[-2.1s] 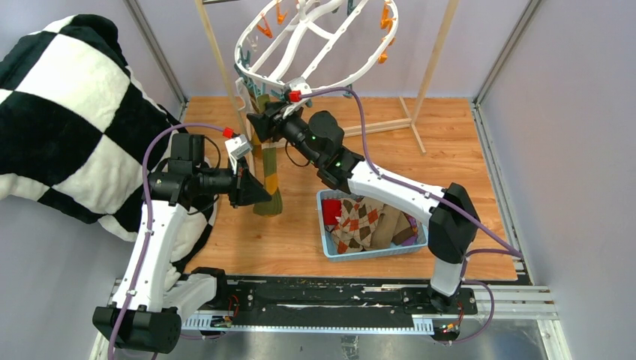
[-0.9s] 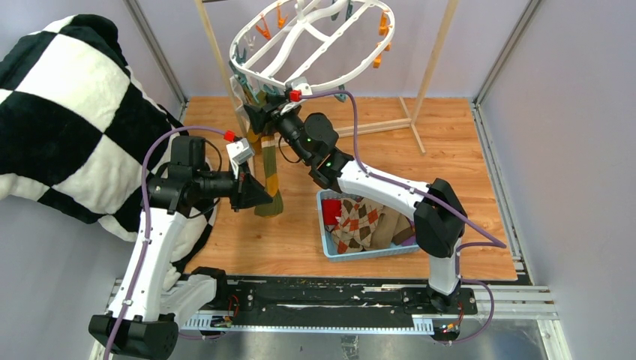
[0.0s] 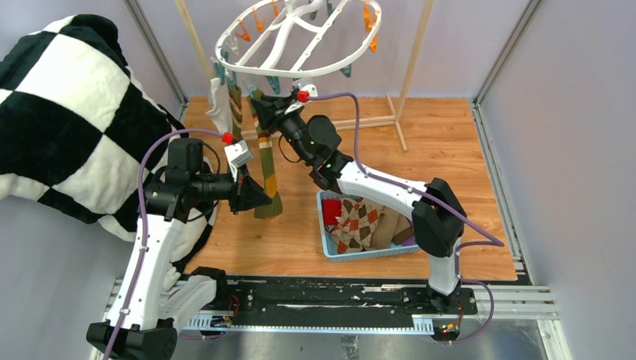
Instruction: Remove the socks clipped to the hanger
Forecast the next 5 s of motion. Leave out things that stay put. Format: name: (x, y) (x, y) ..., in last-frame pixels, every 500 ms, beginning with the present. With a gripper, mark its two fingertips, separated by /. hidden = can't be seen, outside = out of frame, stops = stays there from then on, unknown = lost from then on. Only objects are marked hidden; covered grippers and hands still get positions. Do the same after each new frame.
olive striped sock: (236, 119) (281, 114) (255, 121) (256, 122) (259, 122) (258, 120) (262, 124) (266, 121) (262, 124) (257, 126) (253, 125)
white sock: (221, 107) (258, 106) (235, 111) (240, 115) (244, 116) (241, 115) (240, 117) (247, 113) (245, 117) (239, 116) (236, 115)
white sock: (215, 103) (252, 102) (227, 108) (231, 111) (235, 111) (230, 109) (231, 112) (240, 109) (235, 111) (228, 110) (227, 108)
white round clip hanger: (298, 30) (312, 25) (305, 28) stops
right gripper: (250, 99)/(264, 94) (273, 119)/(302, 109) (262, 119)/(292, 109) (256, 102)/(283, 95) (255, 88)/(275, 83) (255, 85)/(271, 82) (264, 88)/(279, 85) (269, 89)/(288, 85) (269, 116)/(293, 108) (258, 118)/(283, 108) (245, 95)/(268, 87)

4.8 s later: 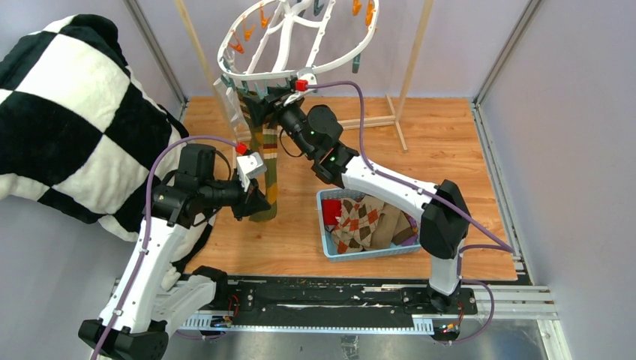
olive striped sock: (268, 158) (273, 180) (272, 202) (266, 211) (268, 206) (292, 197) (329, 201) (370, 220) stops
olive striped sock: (253, 125) (261, 123) (265, 121) (266, 119) (254, 117) (251, 115) (249, 113) stops
white sock: (235, 111) (241, 117) (244, 116) (245, 111) (236, 106) (237, 106) (238, 104) (237, 101) (253, 103) (248, 103) (242, 102)
white sock: (226, 106) (230, 111) (234, 109) (236, 105) (230, 101) (231, 101) (232, 99) (228, 93) stops
left gripper: (269, 209)/(270, 206) (270, 210)/(271, 207) (270, 211)/(271, 208) (269, 207)/(270, 204) (271, 202)/(272, 199) (271, 200)/(264, 184) (266, 193)/(254, 167) (252, 180)/(242, 151) (238, 172)/(223, 141) (230, 171)/(214, 139) (224, 173)/(210, 141)
right gripper: (244, 99)/(268, 89) (251, 89)/(268, 84) (261, 105)/(281, 97) (278, 164)/(294, 145) (275, 203)/(281, 178) (293, 201)/(297, 187) (329, 205)/(331, 198) (370, 226)/(372, 211) (358, 197)/(348, 178) (307, 163)/(297, 146) (253, 140)/(248, 126)

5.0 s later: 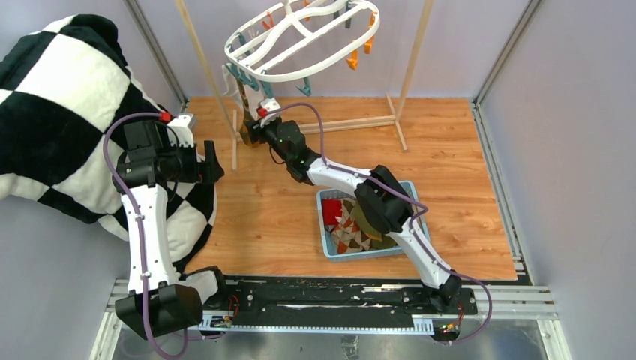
olive striped sock: (245, 113) (249, 119) (271, 144) (277, 148) (282, 152) (287, 156) (285, 160) (286, 160) (285, 162) stops
white sock: (241, 101) (247, 101) (249, 114) (250, 118) (252, 122) (254, 126) (263, 127) (269, 128) (264, 130) stops
white sock: (230, 91) (232, 92) (242, 109) (240, 114) (237, 118) (236, 122) (243, 122) (253, 124) (247, 125) (240, 122) (239, 122)
white round clip hanger: (302, 39) (300, 39) (308, 28) (305, 31) (302, 33) (299, 36) (290, 39) stops
left gripper: (224, 173)/(210, 141) (226, 174)/(210, 142) (240, 177)/(216, 146) (257, 184)/(239, 157) (274, 191)/(262, 167) (288, 196)/(283, 178) (285, 191)/(285, 187) (284, 196)/(284, 192) stops
right gripper: (248, 138)/(244, 124) (246, 121)/(245, 117) (270, 148)/(270, 145) (275, 153)/(275, 150) (281, 159)/(281, 156) (285, 163)/(285, 160) (282, 157)/(285, 153) (281, 129)/(295, 117) (292, 120)/(307, 111) (274, 112)/(292, 101) (266, 101)/(279, 91)

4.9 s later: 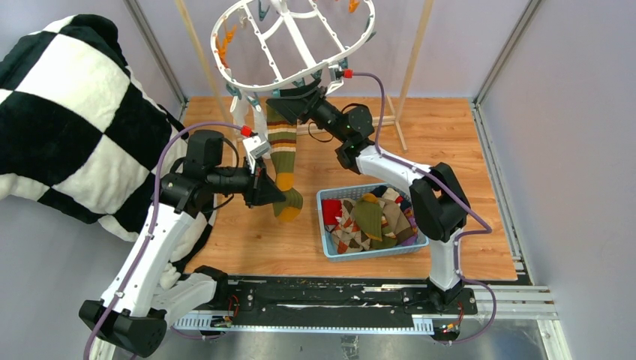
olive striped sock: (368, 218) (368, 218) (368, 218) (368, 218) (368, 218) (368, 218) (368, 218) hidden hidden (382, 213) (384, 211)
olive striped sock: (284, 162) (283, 193) (285, 201) (285, 197) (289, 198) (324, 205) (349, 217) (358, 230) (362, 231) (364, 227) (366, 223)
light blue basket: (373, 221) (373, 221) (373, 221) (373, 221) (373, 221) (373, 221) (373, 221) (374, 219) (378, 215) (383, 212) (385, 210)
left gripper: (286, 200)/(286, 197) (285, 200)/(285, 197) (283, 200)/(283, 196) (284, 191)/(284, 187) (286, 190)/(277, 173) (279, 189)/(263, 163) (268, 185)/(252, 159) (258, 179)/(241, 153) (253, 175)/(234, 149) (248, 172)/(228, 144) (243, 167)/(221, 138)
right gripper: (266, 101)/(280, 91) (265, 94)/(270, 90) (279, 124)/(284, 114) (286, 188)/(291, 165) (284, 209)/(287, 193) (315, 210)/(316, 207) (342, 221)/(343, 217) (338, 233)/(347, 232) (343, 227)/(355, 228) (346, 216)/(361, 220) (323, 195)/(330, 196)

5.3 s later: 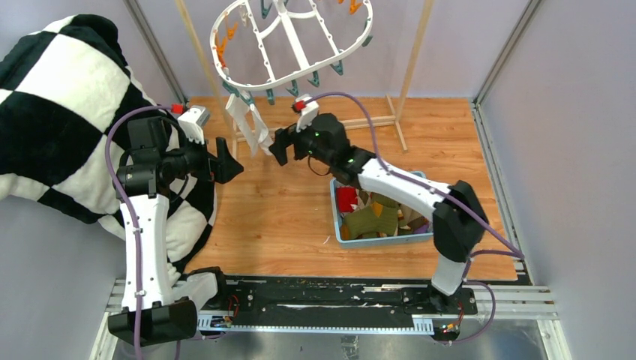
white sock: (261, 131) (254, 129) (260, 145) (264, 153) (264, 157) (264, 163) (264, 164) (265, 165) stops
left gripper: (243, 168)/(221, 137) (240, 169)/(219, 137) (242, 175)/(221, 143) (256, 184)/(241, 161) (262, 184)/(260, 178) (262, 187)/(262, 184) (261, 189)/(261, 186) stops
right gripper: (281, 164)/(269, 147) (259, 156)/(245, 138) (254, 150)/(252, 145) (256, 162)/(256, 159) (259, 165)/(259, 162) (267, 158)/(270, 154) (281, 152)/(284, 144) (280, 154)/(263, 137) (268, 143)/(250, 126) (264, 129)/(250, 112) (259, 117)/(251, 106)

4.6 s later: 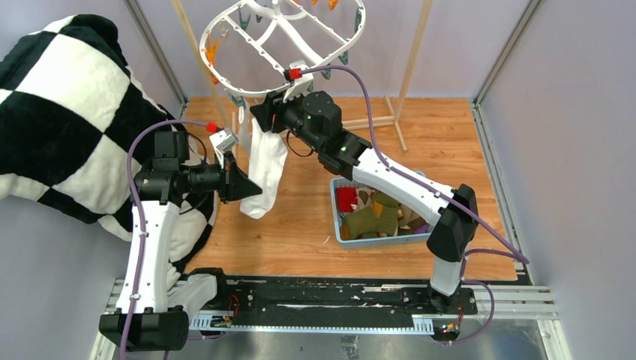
white sock: (264, 167) (265, 171) (264, 177) (260, 192) (258, 200) (296, 194) (354, 185) (362, 215) (366, 218) stops
left gripper: (262, 193)/(262, 190) (262, 194)/(262, 191) (262, 195)/(262, 192) (261, 197)/(261, 194) (261, 198)/(261, 195) (260, 196)/(253, 184) (258, 193)/(239, 166) (246, 185)/(232, 157) (241, 182)/(227, 152) (235, 179)/(222, 149) (231, 174)/(217, 144)
right gripper: (262, 125)/(250, 108) (257, 113)/(251, 104) (259, 127)/(244, 108) (277, 161)/(255, 141) (273, 203)/(279, 179) (302, 200)/(306, 184) (356, 186)/(357, 181) (368, 214)/(373, 203) (368, 211)/(368, 204) (347, 213)/(349, 208) (316, 183)/(303, 169)

